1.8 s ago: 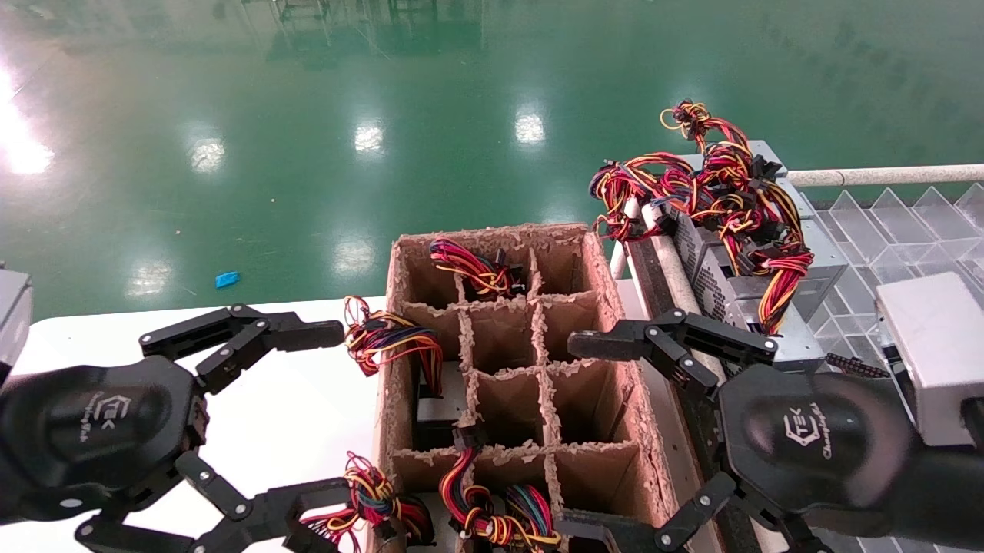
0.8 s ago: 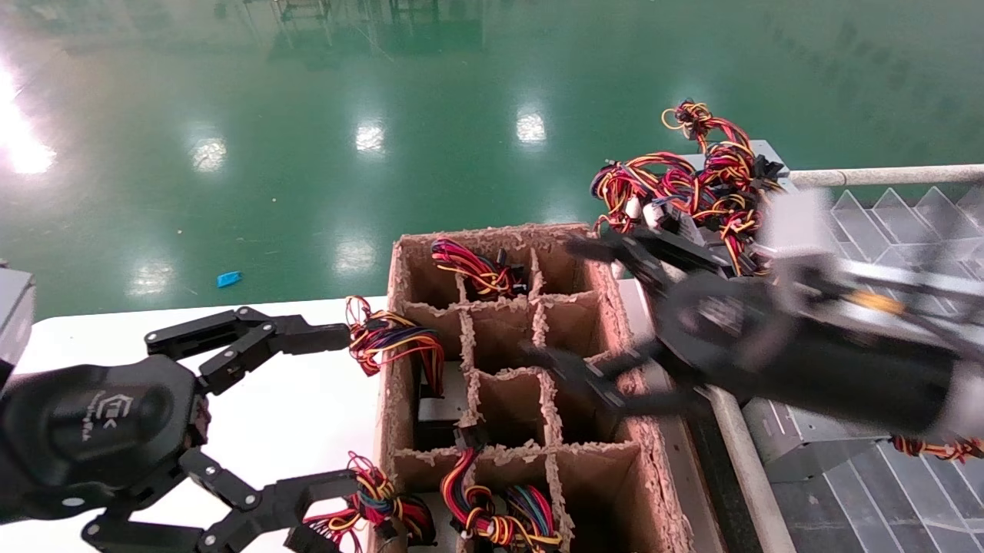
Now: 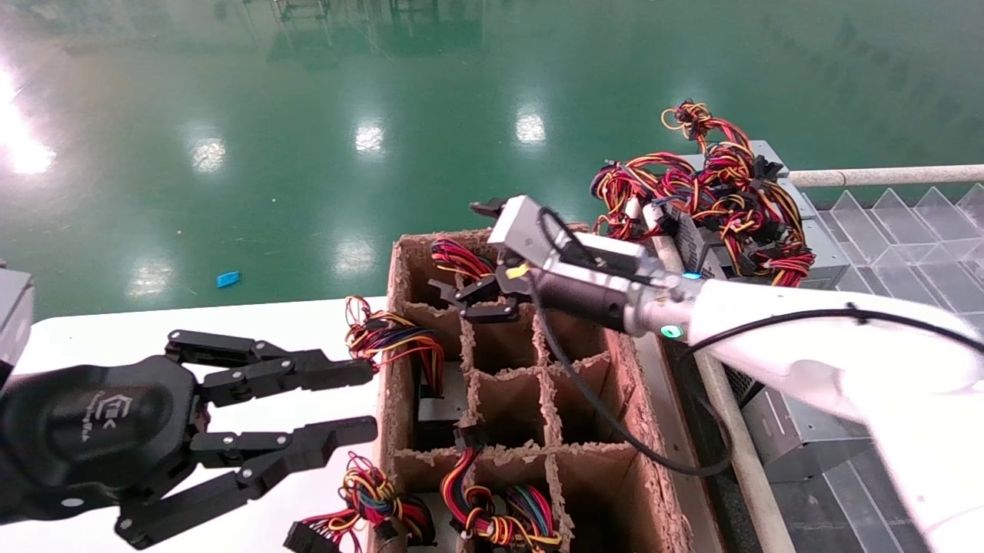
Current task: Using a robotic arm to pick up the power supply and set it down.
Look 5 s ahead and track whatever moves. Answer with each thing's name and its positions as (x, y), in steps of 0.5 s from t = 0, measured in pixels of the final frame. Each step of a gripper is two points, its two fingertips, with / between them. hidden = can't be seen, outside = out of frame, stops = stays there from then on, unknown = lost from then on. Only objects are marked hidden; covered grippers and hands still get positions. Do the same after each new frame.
grey power supply with coloured cables: (490, 292) (490, 292) (490, 291) (490, 289) (491, 281) (497, 240) (539, 160) (664, 100) (832, 93) (900, 153) (899, 243)
robot's left gripper: (369, 440)/(368, 371) (374, 413)/(373, 394) stops
robot's right gripper: (435, 294)/(464, 233) (435, 288)/(461, 233) (442, 277)/(460, 238) (451, 269)/(458, 255) (458, 248)/(460, 244) (467, 168)/(468, 164) (511, 7)/(513, 0) outside outside outside outside

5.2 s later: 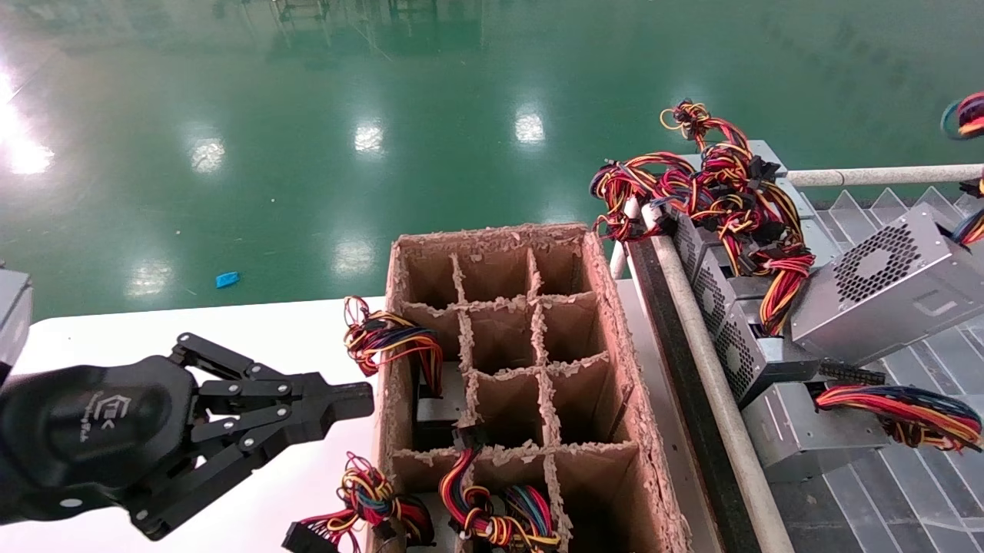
grey power supply with coloured cables: (898, 280) (926, 281) (917, 286) (924, 285) (898, 288) (867, 284) (866, 283) (876, 288) (870, 293) (856, 298) (851, 298)
robot's right gripper: outside outside outside outside (956, 188)/(960, 183) (897, 187)/(901, 183) (885, 189)/(887, 185) (909, 196)/(912, 193) (899, 208)/(901, 204) (845, 226)/(848, 222) (831, 225)/(836, 217)

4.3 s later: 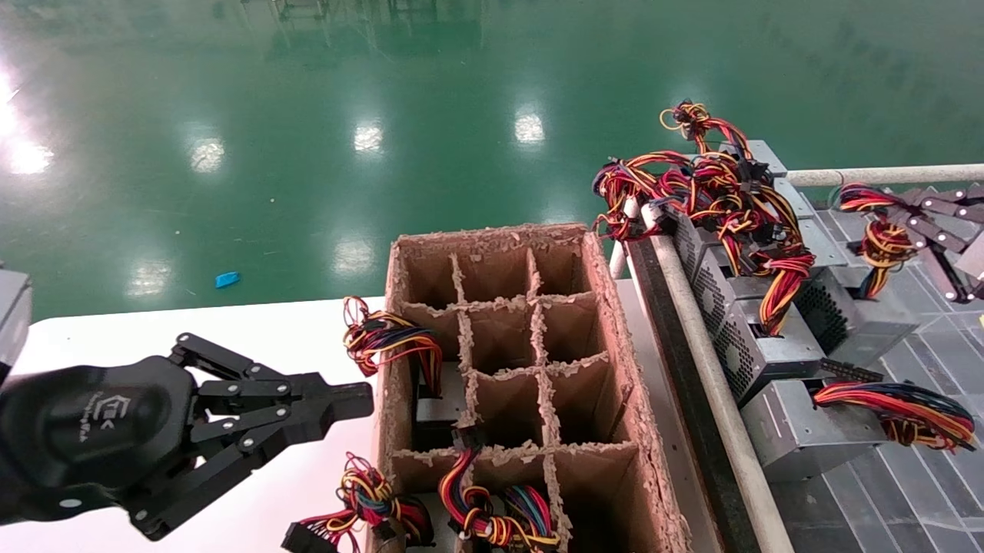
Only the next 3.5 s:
grey power supply with coloured cables: (858, 298) (853, 298) (848, 298) (835, 296) stops
robot's left gripper: (374, 407)/(374, 400) (374, 407)/(374, 400) (374, 407)/(374, 400) (374, 407)/(374, 400) (374, 407)/(374, 400) (374, 408)/(374, 399) (373, 423)/(372, 385) (363, 458)/(361, 358)
robot's right gripper: (864, 222)/(866, 218) (833, 226)/(836, 222) (830, 221)/(843, 203) (833, 249)/(868, 201) (808, 173)/(878, 108) (743, 192)/(806, 121) (665, 270)/(709, 189) (608, 369)/(635, 270)

